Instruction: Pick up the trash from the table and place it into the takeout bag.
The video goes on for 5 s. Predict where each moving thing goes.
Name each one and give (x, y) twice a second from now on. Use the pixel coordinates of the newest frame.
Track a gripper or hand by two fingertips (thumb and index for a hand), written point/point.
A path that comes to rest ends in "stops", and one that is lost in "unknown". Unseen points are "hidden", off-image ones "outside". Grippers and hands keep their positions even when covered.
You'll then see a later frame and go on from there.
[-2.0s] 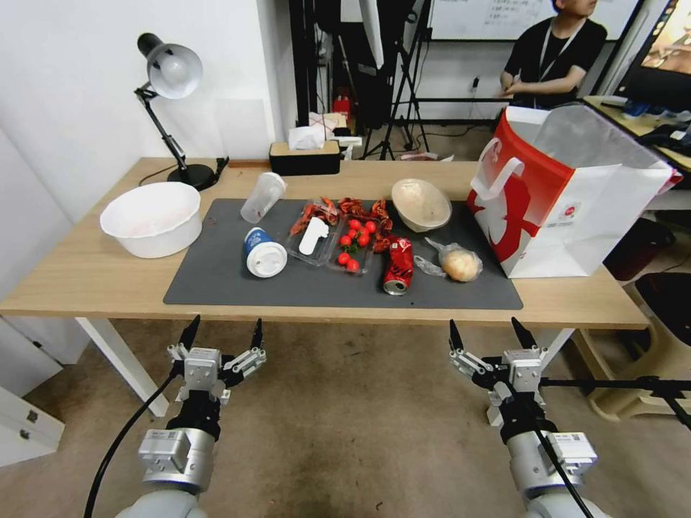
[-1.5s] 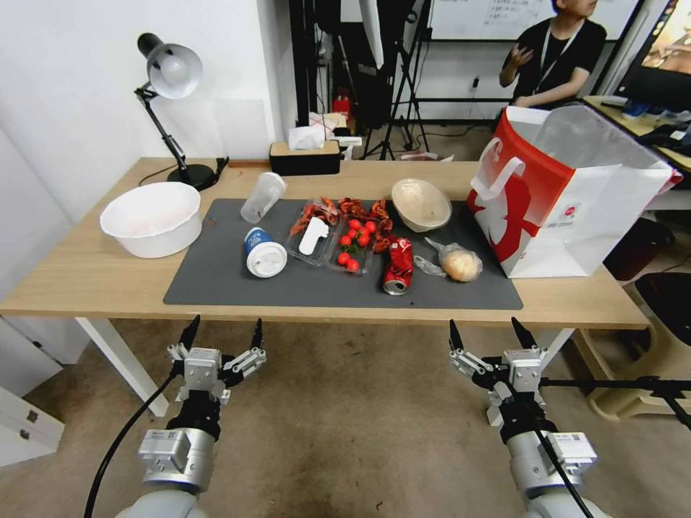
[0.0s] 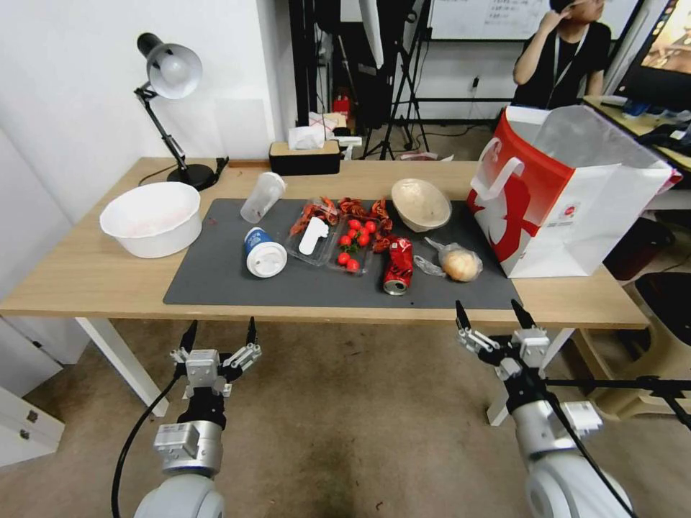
bun in clear plastic bag: (456, 262) (456, 262) (456, 262) (456, 262) (460, 261) (472, 240) (553, 165) (622, 107) (613, 119) hidden hidden
human hand on the left: (564, 15)/(571, 6) (564, 15)/(571, 6) (565, 15)/(573, 6) (565, 15)/(573, 6) (557, 18)/(563, 13) (522, 59)/(526, 58) (500, 97)/(499, 102) (490, 101)/(484, 110) (488, 90)/(482, 99) (495, 95)/(491, 107) (507, 70)/(505, 79)
human hand on the right: outside outside outside outside outside outside outside (515, 88)/(505, 92) (520, 81)/(510, 83) (520, 55)/(506, 56) (517, 64)/(507, 67)
robot's right gripper: (513, 301)/(460, 302) (499, 264)/(452, 267) (486, 259)/(444, 260) (487, 260)/(446, 259) (478, 264)/(450, 261) (471, 256)/(464, 255) (561, 138)/(555, 138) (624, 128)/(620, 127) (624, 135)/(589, 128) (631, 143)/(578, 133) (631, 126)/(577, 115)

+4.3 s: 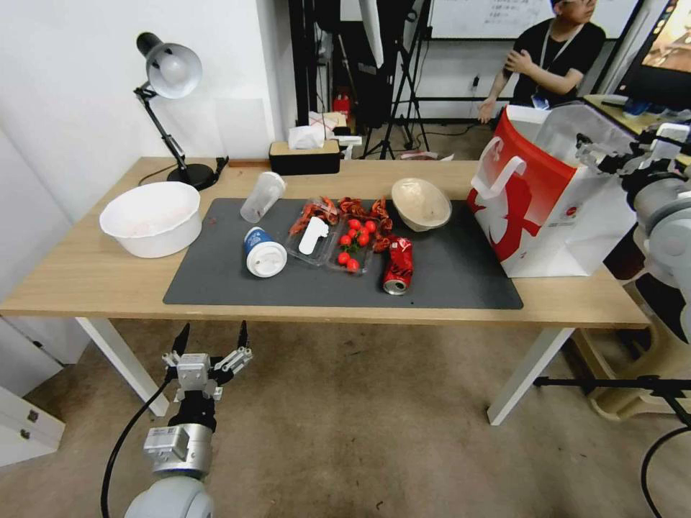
human hand on the left: (489, 109)/(484, 122) (503, 74)/(502, 84) (508, 78)/(506, 88) (510, 92)/(506, 102) (521, 82)/(519, 90) (538, 56)/(540, 59) (556, 31)/(562, 28) (563, 21)/(570, 17) (563, 21)/(570, 17) (565, 21)/(573, 16) (560, 43)/(564, 41)
human hand on the right: (524, 51)/(510, 51) (514, 62)/(501, 65) (531, 60)/(527, 62) (555, 55)/(562, 55) outside outside outside outside outside outside outside
robot's right gripper: (631, 142)/(580, 133) (633, 131)/(580, 121) (610, 139)/(556, 134) (605, 186)/(544, 190) (535, 288)/(485, 287) (511, 317)/(462, 316) (506, 323)/(457, 321) (486, 304)/(438, 301) (457, 280)/(409, 278) (426, 271)/(380, 269) (422, 275)/(378, 272)

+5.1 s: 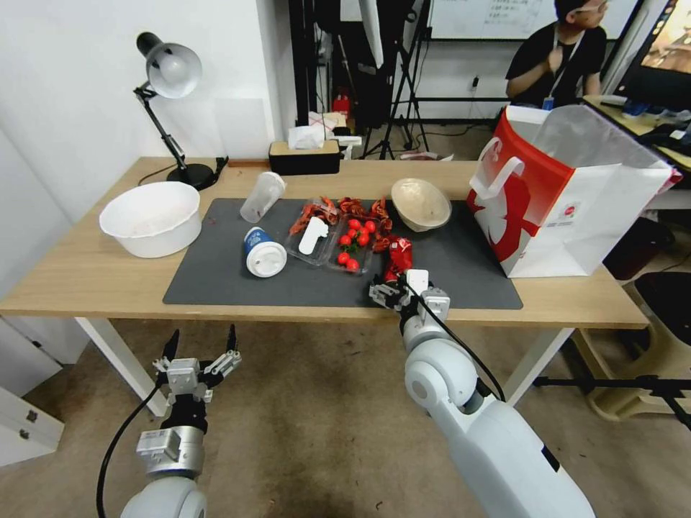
crushed red soda can: (398, 267) (405, 263) (430, 235) (494, 169) (599, 105) hidden hidden hidden hidden hidden hidden
human hand on the left: (558, 49)/(561, 48) (558, 98)/(563, 104) (574, 76)/(583, 84) (564, 99)/(571, 103) (576, 81)/(586, 86) (567, 90)/(575, 98) (566, 55)/(573, 57) (558, 90)/(565, 95) (568, 92)/(577, 96) (537, 108)/(543, 112) (561, 27)/(570, 25)
human hand on the right: outside (574, 89)/(567, 95) (585, 72)/(583, 77) (594, 63)/(599, 59) (579, 88)/(569, 94) (575, 73)/(575, 69) (567, 92)/(559, 94) (586, 64)/(589, 59) (580, 82)/(575, 86) (601, 42)/(610, 35) outside
robot's left gripper: (181, 330)/(233, 326) (181, 330)/(233, 326) (182, 330)/(235, 326) (183, 331)/(235, 326) (185, 332)/(238, 327) (187, 332)/(239, 327) (186, 329)/(239, 325) (182, 330)/(235, 325) (183, 330)/(236, 324) (186, 330)/(238, 325) (195, 326)/(246, 327)
robot's right gripper: (421, 277)/(377, 274) (412, 278)/(386, 276) (423, 268)/(401, 267) (470, 212)/(444, 211) (604, 124)/(576, 117) (620, 138)/(579, 126) (617, 142)/(562, 128) (578, 142)/(523, 137) (543, 213)/(490, 219) (521, 299)/(473, 301) (501, 330)/(454, 330)

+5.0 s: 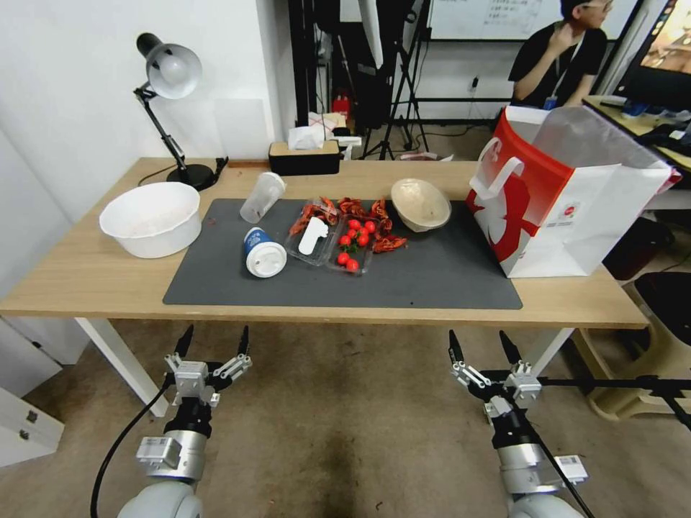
human hand on the left: (561, 27)/(570, 25) (570, 41)/(581, 38) (566, 74)/(577, 74) (571, 89)/(581, 92) (553, 99)/(562, 103) (555, 95)/(564, 99) (545, 105)/(553, 109) (558, 98)/(566, 103) (557, 98)/(566, 103) (551, 100)/(559, 105) (544, 101)/(552, 107)
human hand on the right: outside outside (586, 76)/(586, 75) (584, 68)/(590, 62) (605, 45)/(616, 36) (599, 55)/(604, 53) (588, 78)/(596, 73) (574, 87)/(568, 92) (574, 94)/(567, 97) (594, 68)/(594, 65) (614, 42)/(622, 32)
robot's right gripper: (501, 330)/(454, 330) (497, 337)/(450, 335) (494, 334)/(447, 332) (495, 283)/(449, 278) (473, 248)/(431, 239) (452, 245)/(417, 227) (451, 238)/(417, 218) (446, 237)/(413, 215) (444, 228)/(414, 205) stops

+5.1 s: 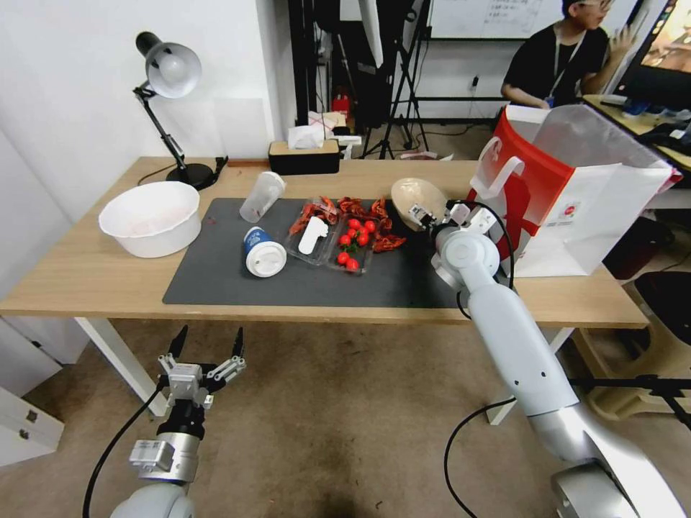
beige paper bowl: (421, 204) (420, 204) (410, 205) (419, 189) (492, 147) (566, 106) (610, 81) hidden hidden hidden hidden
human hand on the left: (543, 101)/(551, 108) (557, 31)/(565, 30) (561, 104)/(571, 107) (559, 101)/(569, 106) outside outside outside (594, 82)/(601, 85) (550, 107)/(556, 111) outside outside
human hand on the right: (618, 37)/(627, 26) (570, 101)/(564, 106) (584, 92)/(581, 98) (578, 92)/(573, 98) outside outside outside (577, 100)/(575, 106) (580, 100)/(577, 107) outside outside
robot's right gripper: (440, 228)/(415, 205) (434, 223)/(423, 213) (432, 213)/(431, 213) (446, 193)/(445, 193) (484, 164)/(484, 164) (627, 75)/(626, 75) (656, 96)/(635, 95) (666, 106)/(603, 104) (607, 126)/(548, 118) (551, 180)/(503, 174) (516, 270)/(469, 266)

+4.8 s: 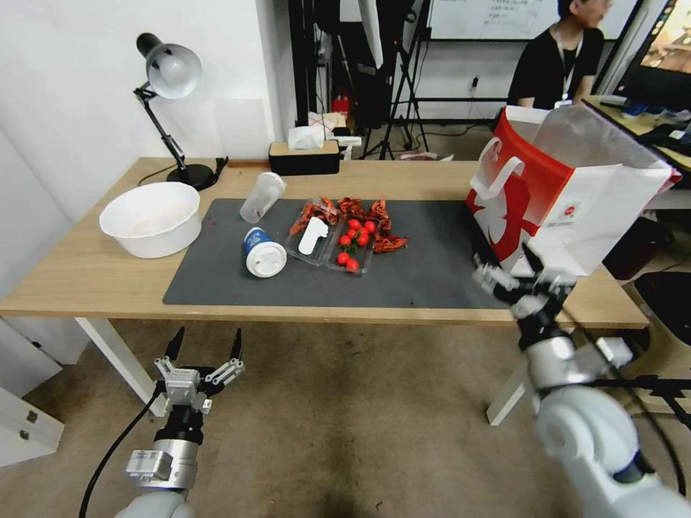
human hand on the left: outside (542, 107)/(548, 111) outside outside outside outside (574, 104)/(583, 108) outside outside outside outside
human hand on the right: outside (579, 100)/(575, 106) outside outside outside outside (605, 50)/(619, 52) (606, 71)/(620, 74) (604, 81)/(617, 82) outside outside
robot's left gripper: (186, 328)/(240, 330) (187, 328)/(240, 330) (188, 328)/(241, 330) (188, 328)/(241, 330) (187, 324)/(240, 326) (187, 284)/(237, 283) (227, 263)/(274, 258) (236, 264)/(283, 261) (242, 262)/(289, 261) stops
robot's right gripper: (525, 238)/(479, 234) (514, 309)/(467, 304) (512, 320)/(465, 314) (506, 329)/(458, 323) (504, 330)/(457, 324) (502, 332)/(454, 327) (507, 332)/(458, 328) (510, 334)/(461, 329) (510, 335)/(461, 331) (517, 339)/(467, 333) (518, 339)/(468, 333)

